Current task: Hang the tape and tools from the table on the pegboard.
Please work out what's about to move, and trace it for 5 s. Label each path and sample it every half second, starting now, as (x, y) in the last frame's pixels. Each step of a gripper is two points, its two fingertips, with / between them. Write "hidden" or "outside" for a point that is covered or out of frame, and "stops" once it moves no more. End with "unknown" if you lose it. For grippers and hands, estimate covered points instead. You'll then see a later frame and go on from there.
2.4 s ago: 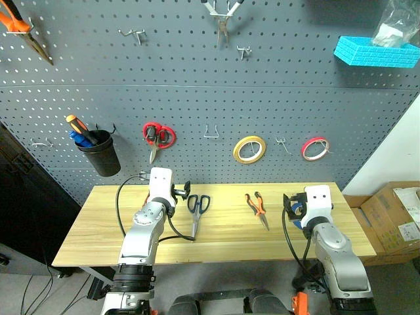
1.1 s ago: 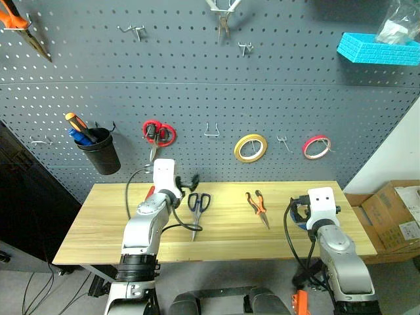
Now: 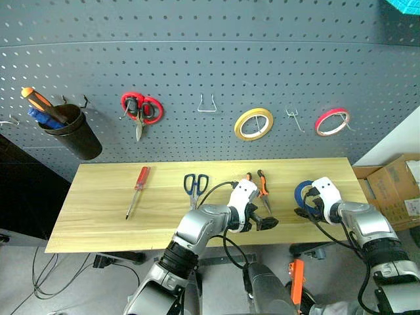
blue tape roll: (311, 196) (311, 195) (318, 195) (318, 168) (313, 144) (299, 141) (295, 135) (285, 137) (293, 136) (302, 129) (303, 127)
blue-handled scissors: (195, 194) (195, 193) (197, 192) (197, 199) (197, 202) (197, 204) (197, 204) (195, 205) (199, 199) (200, 192) (200, 190)
red-handled screwdriver: (138, 190) (138, 188) (140, 187) (141, 191) (143, 194) (143, 196) (143, 197) (142, 198) (145, 193) (145, 186) (143, 184)
left gripper: (257, 207)/(278, 221) (258, 207)/(280, 221) (259, 193)/(281, 206) (248, 166)/(269, 181) (242, 153)/(264, 166) (241, 150)/(264, 162) (243, 151)/(266, 162) (231, 174)/(254, 184) (215, 193)/(238, 201) (212, 201)/(235, 207) (213, 195)/(237, 202)
right gripper: (294, 210)/(318, 199) (300, 203)/(313, 197) (305, 203)/(312, 199) (296, 179)/(302, 175) (291, 160)/(298, 153) (281, 156)/(288, 149) (278, 156)/(288, 150) (271, 187)/(292, 179) (257, 196)/(281, 187) (255, 193)/(274, 185) (259, 194)/(272, 188)

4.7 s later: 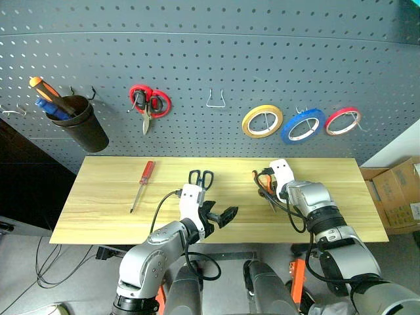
blue tape roll: (303, 126) (304, 127) (305, 129) (310, 137) (314, 145) (312, 148) (311, 150) (309, 149) (301, 145) (299, 136) (298, 131)
orange and black needle-nose pliers: (266, 190) (263, 190) (253, 183) (232, 133) (232, 82) (238, 95) (238, 111) (242, 117) (233, 115) (229, 108) (225, 102)
blue-handled scissors: (199, 190) (200, 190) (201, 190) (206, 195) (211, 199) (211, 199) (213, 201) (211, 201) (206, 202) (203, 197) (204, 194)
red-handled screwdriver: (143, 184) (143, 184) (144, 184) (151, 186) (159, 188) hidden hidden hidden (154, 193) (150, 190) (145, 187)
left gripper: (215, 201)/(238, 208) (211, 189)/(235, 195) (202, 174)/(228, 181) (180, 159)/(210, 167) (165, 144)/(195, 150) (185, 144)/(214, 150) (186, 145)/(215, 152) (187, 148)/(216, 154) (184, 185)/(209, 189) (183, 206)/(208, 211) (192, 206)/(205, 209)
right gripper: (259, 192)/(275, 186) (259, 196)/(270, 190) (251, 192)/(260, 186) (225, 144)/(238, 134) (224, 94)/(239, 87) (230, 103)/(243, 100) (230, 119)/(246, 115) (233, 139)/(261, 126) (227, 185)/(242, 162) (237, 210)/(245, 183) (244, 217)/(249, 189)

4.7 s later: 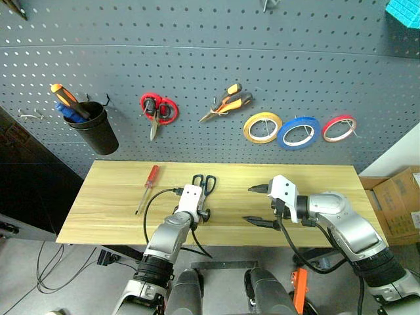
blue tape roll: (299, 133) (298, 129) (299, 135) (300, 141) (303, 146) (306, 149) (306, 149) (302, 149) (300, 144) (309, 136) (305, 128)
orange and black needle-nose pliers: (227, 104) (224, 100) (228, 105) (233, 111) (237, 116) (240, 119) (239, 119) (236, 119) (232, 114) (236, 102) (229, 95)
blue-handled scissors: (202, 195) (205, 193) (189, 178) (173, 162) (167, 147) (171, 136) (169, 131) (170, 132) (168, 130) (163, 119) (152, 112)
left gripper: (183, 209)/(207, 214) (198, 203)/(203, 205) (182, 191)/(187, 192) (167, 178)/(171, 179) (160, 166)/(165, 167) (165, 155)/(169, 156) (163, 150)/(171, 151) (155, 161)/(182, 164) (133, 182)/(163, 186) (133, 179)/(160, 184) (133, 178)/(158, 181)
right gripper: (241, 217)/(248, 190) (245, 217)/(250, 188) (237, 195)/(248, 167) (229, 174)/(245, 146) (223, 157)/(242, 131) (223, 152)/(242, 129) (225, 154)/(246, 131) (227, 157)/(248, 136) (206, 198)/(220, 169) (175, 199)/(186, 169) (175, 203)/(188, 174)

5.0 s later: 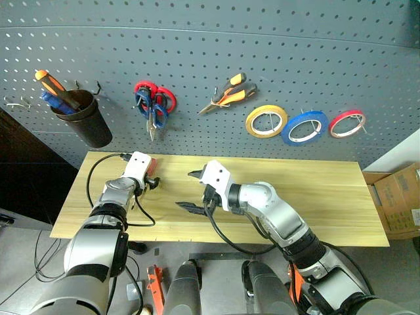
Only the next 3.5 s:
blue tape roll: (305, 128) (306, 127) (308, 127) (310, 134) (311, 144) (311, 149) (309, 149) (307, 148)
orange and black needle-nose pliers: (229, 95) (230, 93) (232, 93) (237, 100) (243, 110) (245, 116) stops
blue-handled scissors: (152, 112) (151, 112) (152, 110) (161, 114) (172, 121) (177, 125) stops
red-handled screwdriver: (144, 182) (145, 181) (152, 176) (130, 142) (97, 82) (95, 57) (109, 81) (122, 104)
left gripper: (133, 178)/(158, 181) (140, 176)/(151, 178) (150, 174)/(155, 175) (128, 142)/(133, 142) (96, 82)/(102, 82) (93, 53)/(101, 53) (100, 68)/(116, 67) (108, 82)/(131, 82)
right gripper: (175, 203)/(188, 174) (176, 202)/(189, 173) (185, 190)/(201, 163) (182, 164)/(202, 137) (170, 142)/(193, 116) (168, 132)/(190, 109) (173, 134)/(197, 111) (178, 135)/(203, 112)

